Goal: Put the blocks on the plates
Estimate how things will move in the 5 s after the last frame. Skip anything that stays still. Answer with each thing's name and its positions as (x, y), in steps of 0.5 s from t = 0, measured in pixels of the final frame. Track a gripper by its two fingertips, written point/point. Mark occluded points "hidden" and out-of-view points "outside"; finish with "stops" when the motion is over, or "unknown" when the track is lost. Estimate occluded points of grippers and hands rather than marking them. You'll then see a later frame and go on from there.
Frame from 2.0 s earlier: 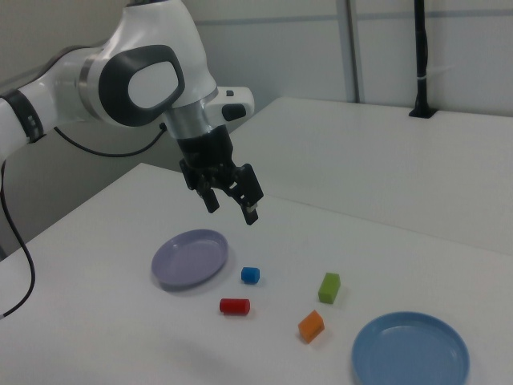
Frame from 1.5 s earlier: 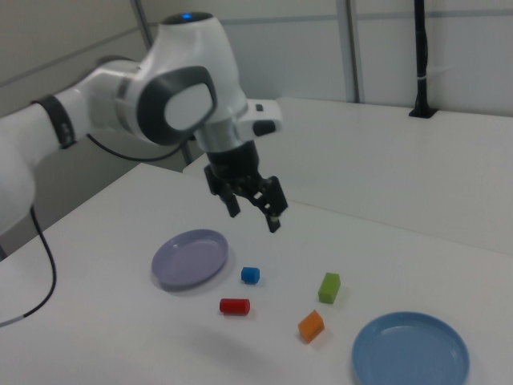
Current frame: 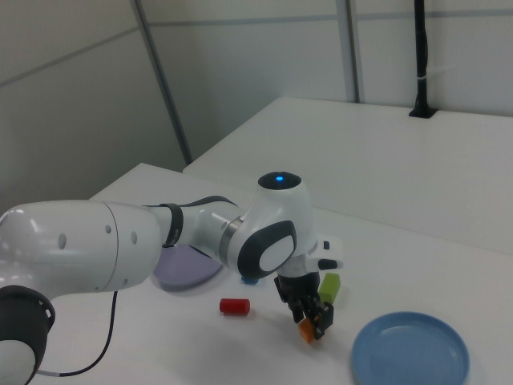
orange block: (311, 326) (343, 312) (374, 298) (387, 313) (399, 329) (404, 336) stops
green block: (329, 288) (329, 288) (329, 288) (329, 288) (329, 288) (329, 288) (327, 289) (334, 297) (357, 322) (380, 346) (385, 355)
gripper: (320, 336)/(300, 321) (321, 323)/(311, 315) (378, 303)/(366, 294) (405, 345)/(392, 336) (412, 350)/(386, 332) (340, 289)/(308, 276) (339, 298)/(312, 285) (337, 297)/(326, 291) (377, 306)/(364, 299) (399, 356)/(384, 347) (401, 365)/(375, 349)

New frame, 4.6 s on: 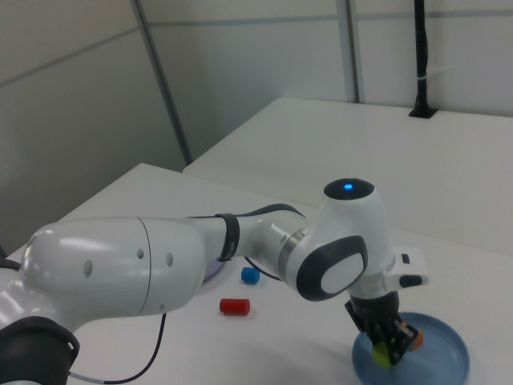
green block: (385, 351) (385, 356) (385, 361) (385, 366) stops
red cylinder block: (235, 306) (235, 306) (235, 306) (235, 306) (235, 306) (235, 306) (235, 306) (235, 306) (225, 281) (215, 261) (203, 261)
gripper: (396, 361)/(382, 352) (403, 359)/(373, 340) (319, 285)/(285, 269) (278, 277)/(245, 265) (258, 296)/(223, 288) (243, 306)/(207, 301) (250, 305)/(215, 303) (256, 309)/(221, 309) (250, 312)/(226, 311) (221, 261)/(197, 259) (197, 267)/(175, 264)

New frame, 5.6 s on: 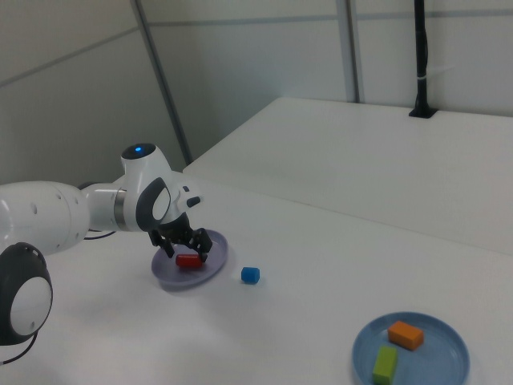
red cylinder block: (189, 261) (189, 261) (188, 261) (188, 261) (188, 262) (187, 263) (186, 264) (183, 266) (179, 270) (176, 273) (174, 274)
small blue block: (250, 275) (250, 275) (250, 275) (248, 269) (244, 263) (232, 258) (220, 253) (214, 252) stops
gripper: (204, 259)/(174, 255) (231, 242)/(200, 239) (259, 277)/(227, 274) (258, 282)/(240, 279) (249, 265)/(236, 262) (200, 252)/(187, 250) (210, 241)/(184, 238) (213, 240)/(183, 236) (242, 248)/(216, 237) (228, 240)/(200, 223) (242, 241)/(211, 222)

